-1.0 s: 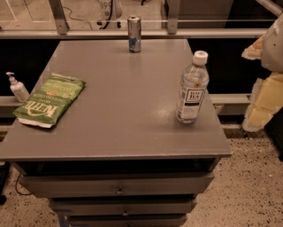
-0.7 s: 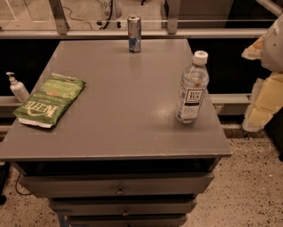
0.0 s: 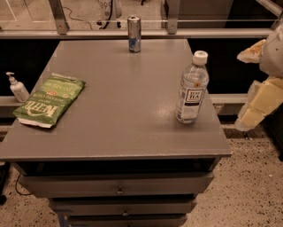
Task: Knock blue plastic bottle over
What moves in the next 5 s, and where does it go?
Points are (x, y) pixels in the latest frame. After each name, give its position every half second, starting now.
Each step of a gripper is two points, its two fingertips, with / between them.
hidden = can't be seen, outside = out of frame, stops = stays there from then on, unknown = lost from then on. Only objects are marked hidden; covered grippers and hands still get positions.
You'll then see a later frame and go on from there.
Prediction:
clear plastic bottle: (193, 89) (193, 89) (193, 89) (192, 89) (191, 89) (180, 87) (169, 84) (159, 85) (153, 92) (153, 101) (153, 106)
robot gripper: (238, 58)/(238, 128) (226, 63)/(221, 125) (214, 64)/(203, 117) (198, 69)/(190, 106) (189, 74)/(183, 96) (176, 72)/(175, 96) (163, 69)/(166, 95) (152, 71)/(158, 97) (143, 80)/(152, 105) (141, 93)/(153, 116) (139, 102)/(154, 122)

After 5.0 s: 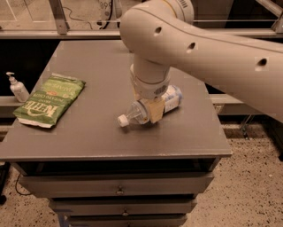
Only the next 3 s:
clear plastic bottle: (153, 106) (149, 104) stops
robot gripper: (139, 102)/(154, 122) (136, 99)/(150, 120) (136, 92)/(156, 119) (139, 83)/(167, 119) (141, 74)/(177, 119) (170, 56)/(196, 106) (202, 41)/(217, 96)

